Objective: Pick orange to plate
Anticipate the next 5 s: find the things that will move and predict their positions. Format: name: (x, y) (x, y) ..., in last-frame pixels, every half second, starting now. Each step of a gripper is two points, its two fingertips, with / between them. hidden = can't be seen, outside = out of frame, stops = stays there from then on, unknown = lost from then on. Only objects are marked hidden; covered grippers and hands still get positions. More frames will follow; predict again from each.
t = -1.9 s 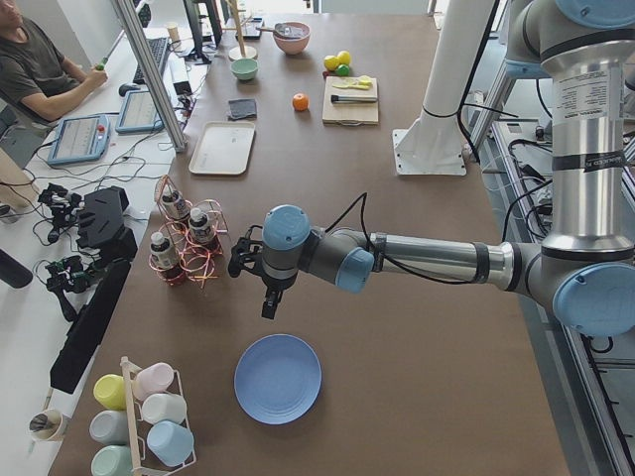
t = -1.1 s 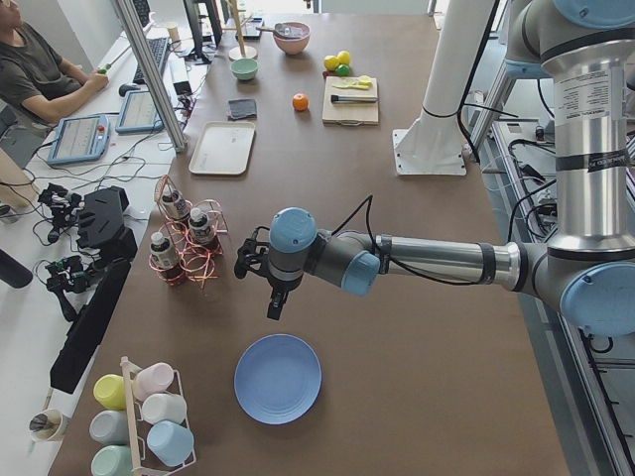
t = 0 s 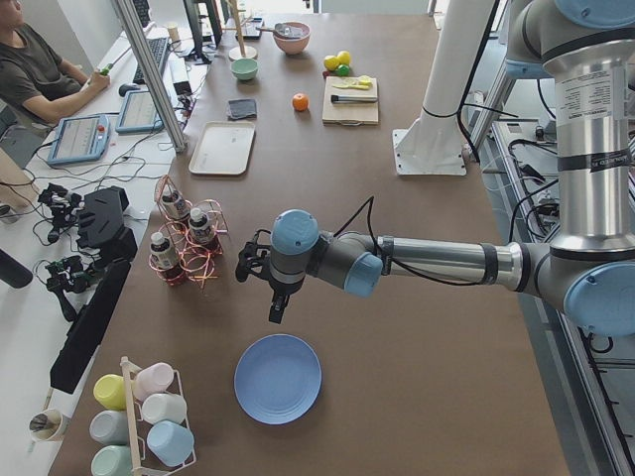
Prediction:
robot's left gripper: (277, 316)/(287, 284) (278, 320)/(287, 288) (280, 327)/(289, 294) (284, 329)/(293, 296) (287, 333)/(296, 300) (288, 335)/(296, 302) (288, 337)/(297, 304) (279, 383)/(289, 349) (274, 413)/(285, 378) (276, 431)/(285, 394) (272, 440)/(280, 404)

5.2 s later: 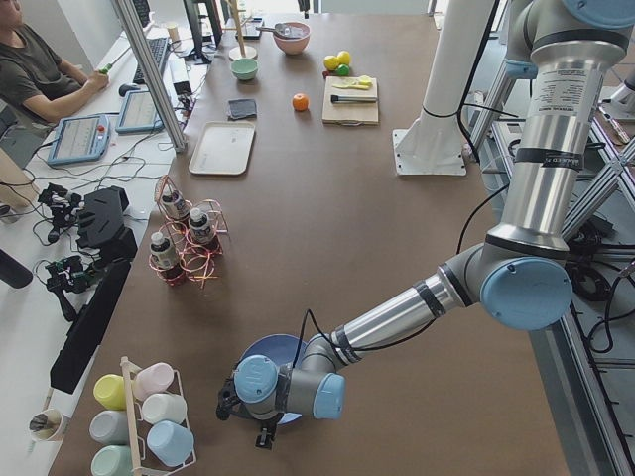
blue plate: (278, 379) (277, 375) (275, 364) (267, 279) (262, 206) (277, 186) (292, 167) (305, 151) (309, 150) (313, 149) (315, 149)
robot's left gripper: (271, 440)/(278, 407) (275, 428)/(276, 422) (263, 408)/(264, 406) (244, 316)/(244, 315) (267, 231)/(267, 230) (286, 199)/(286, 198) (299, 178)/(299, 178) (315, 170)/(315, 169) (321, 168)/(321, 167) (324, 167)/(323, 165) (316, 175)/(310, 157)
robot's right gripper: (308, 23)/(303, 17) (308, 24)/(303, 18) (305, 25)/(300, 19) (297, 34)/(292, 28) (299, 52)/(296, 46) (302, 82)/(300, 73) (297, 97)/(295, 87) (298, 102)/(296, 92) (303, 108)/(302, 98) (306, 111)/(305, 103) (301, 114)/(300, 107)

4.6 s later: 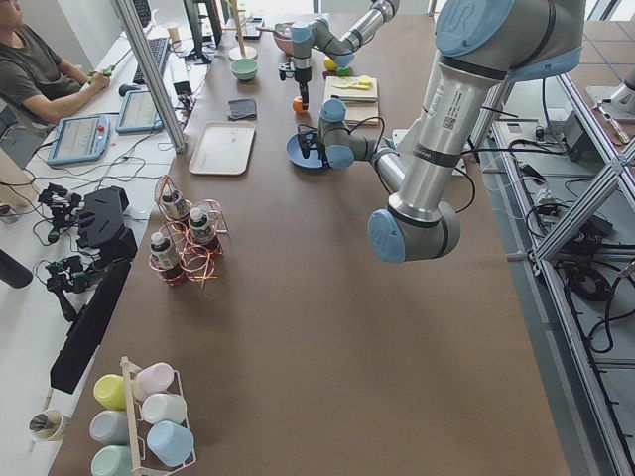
orange: (300, 104) (297, 111) (301, 125) (309, 143) (309, 145) (306, 141) stops
robot's left gripper: (324, 168)/(322, 162) (310, 185)/(305, 165) (294, 221)/(292, 199) (292, 225)/(291, 203) (291, 225)/(289, 202) (273, 250)/(274, 224) (261, 329)/(271, 296) (271, 367)/(284, 331) stops
robot's right gripper: (306, 112)/(304, 104) (301, 118)/(300, 111) (311, 145)/(312, 136) (314, 154)/(315, 145) (316, 152)/(317, 141) (298, 99)/(298, 90) (298, 37)/(295, 30) (312, 12)/(309, 5) (319, 7)/(315, 0) (318, 7)/(315, 0) (319, 12)/(315, 6)

